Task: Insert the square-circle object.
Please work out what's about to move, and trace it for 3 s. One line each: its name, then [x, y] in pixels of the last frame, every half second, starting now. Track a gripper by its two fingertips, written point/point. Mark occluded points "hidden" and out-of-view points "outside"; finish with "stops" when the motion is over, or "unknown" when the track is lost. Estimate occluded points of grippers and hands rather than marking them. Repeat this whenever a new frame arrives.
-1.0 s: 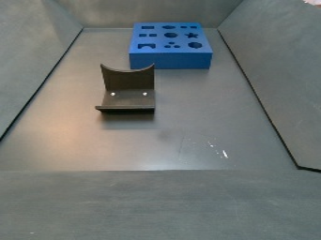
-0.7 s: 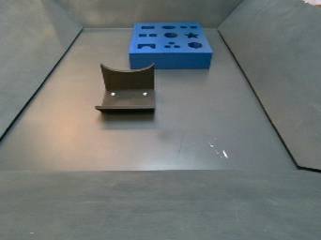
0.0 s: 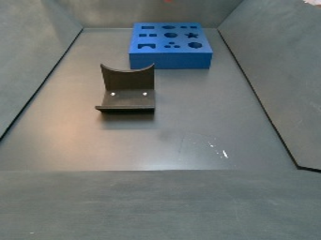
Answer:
red two-pronged square-circle peg: [168, 0] [175, 1] [184, 3] [184, 10] [186, 13] [190, 14] [192, 18]
robot gripper: outside outside outside [186, 4]/[185, 2] [188, 7]/[187, 5] [192, 10]/[191, 7] [194, 17]/[192, 14]

